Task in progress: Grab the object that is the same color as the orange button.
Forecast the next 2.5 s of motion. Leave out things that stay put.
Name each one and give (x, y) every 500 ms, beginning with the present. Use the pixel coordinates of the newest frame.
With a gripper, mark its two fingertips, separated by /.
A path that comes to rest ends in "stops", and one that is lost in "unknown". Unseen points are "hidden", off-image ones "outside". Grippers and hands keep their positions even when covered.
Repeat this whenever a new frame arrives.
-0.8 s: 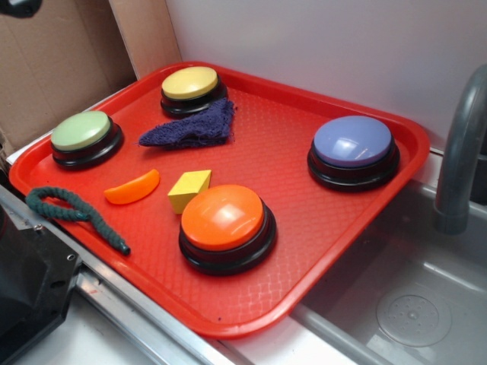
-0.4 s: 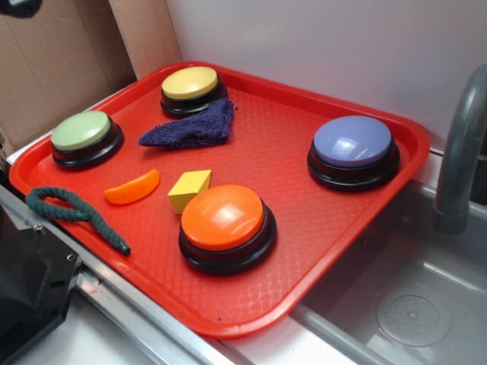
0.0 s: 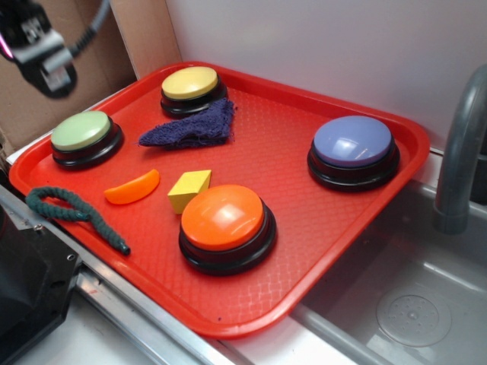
robot's right gripper: (29, 58)/(62, 81) (92, 138)/(120, 169) (123, 172)/(145, 202) (137, 181)/(157, 211) (142, 189)/(154, 204) (127, 186)/(142, 199)

